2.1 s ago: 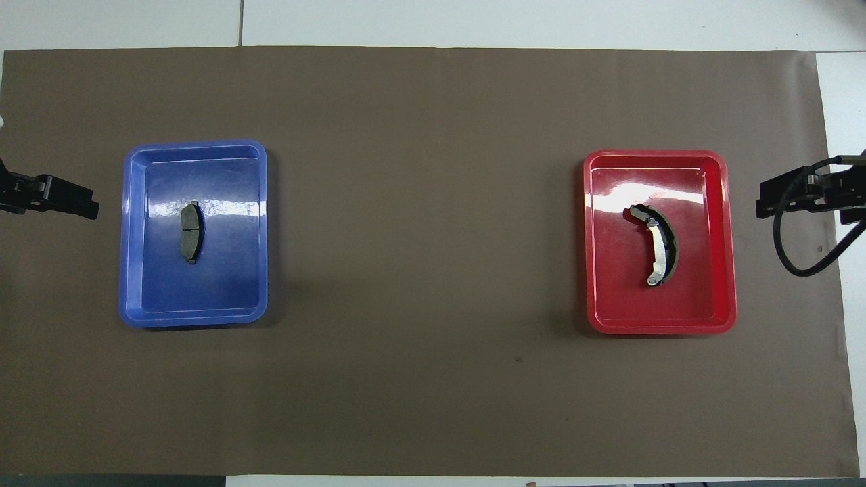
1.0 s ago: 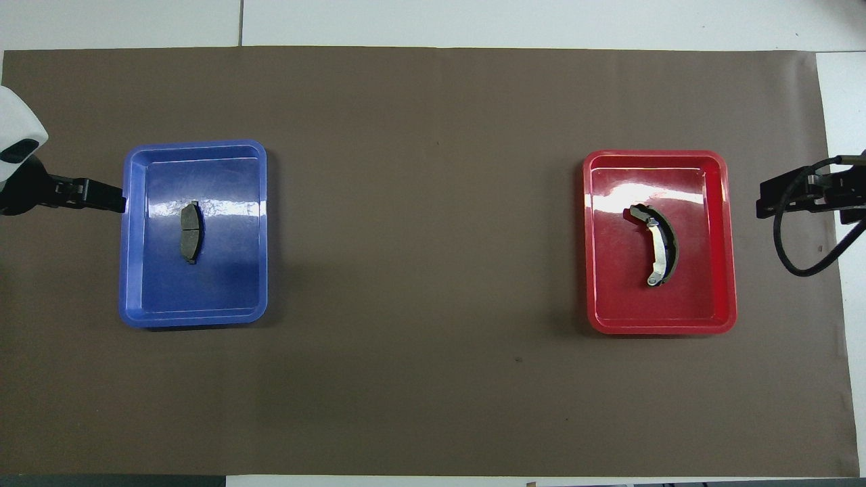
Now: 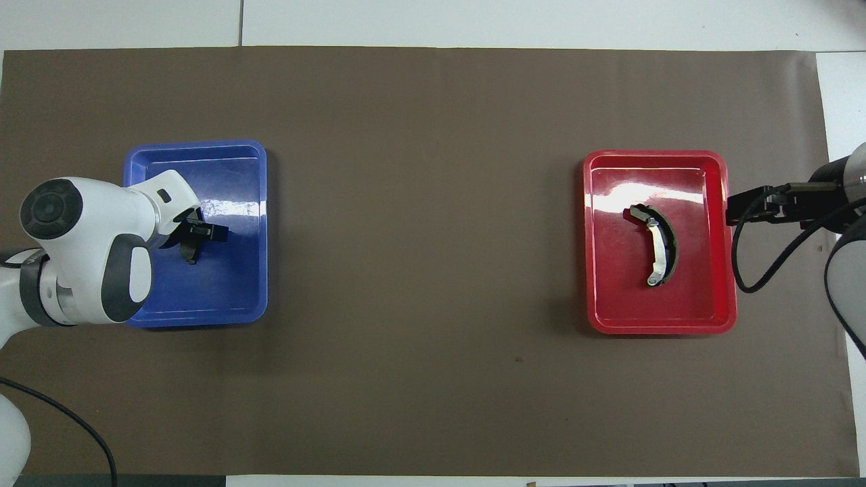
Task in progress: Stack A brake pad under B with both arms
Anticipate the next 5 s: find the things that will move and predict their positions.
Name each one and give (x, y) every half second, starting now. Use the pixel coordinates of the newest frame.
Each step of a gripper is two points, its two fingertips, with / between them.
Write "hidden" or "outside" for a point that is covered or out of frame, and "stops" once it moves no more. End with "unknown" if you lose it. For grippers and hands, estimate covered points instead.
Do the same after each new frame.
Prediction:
small dark grey brake pad: (191, 233) (192, 238) (188, 225) (332, 236) (397, 243) (402, 243) (402, 243) (402, 243) (402, 243) hidden hidden
curved black and silver brake shoe: (655, 243) (655, 243) (655, 243) (655, 243) (655, 243) (652, 245) (617, 238) (566, 226) hidden hidden hidden
robot's left gripper: (217, 229)/(173, 223) (202, 231)/(182, 229) (195, 220)/(173, 218) (343, 223)/(322, 224) (412, 236)/(392, 236) (416, 229)/(377, 231) (300, 207)/(246, 211) (158, 209)/(96, 212) (98, 217)/(29, 216) (96, 225)/(27, 225) (95, 225)/(26, 225)
robot's right gripper: (802, 220)/(732, 216) (757, 226)/(696, 225) (728, 227)/(673, 226) (705, 233)/(655, 236) (684, 237)/(638, 243) (670, 245)/(646, 249) (677, 234)/(655, 237) (595, 228)/(570, 229) (499, 229)/(475, 228) (448, 230)/(425, 228) (427, 239)/(405, 238)

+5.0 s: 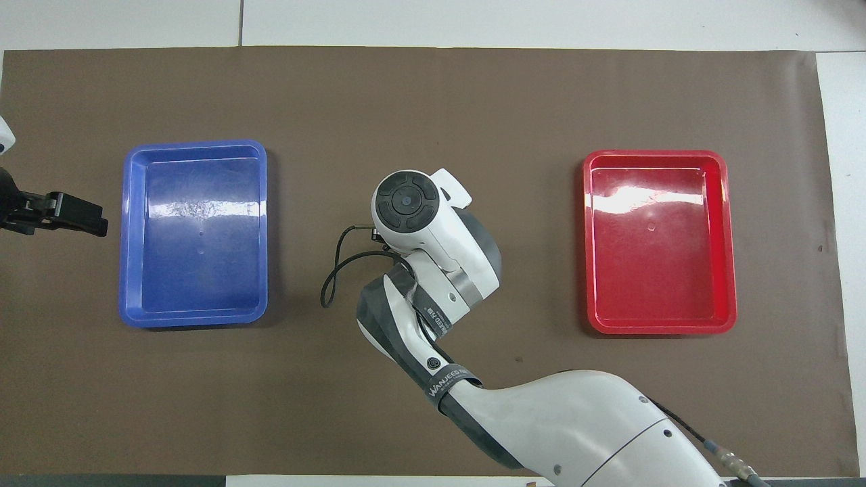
robot's right gripper: (427, 239)/(405, 238) (423, 243)/(401, 242) (425, 243)/(404, 243) (429, 245)/(399, 244) (443, 238)/(395, 235) (562, 175)/(507, 161) (704, 182)/(642, 167) (815, 195)/(745, 181) (848, 228)/(771, 214) (843, 225)/(765, 214) (839, 221)/(759, 213)

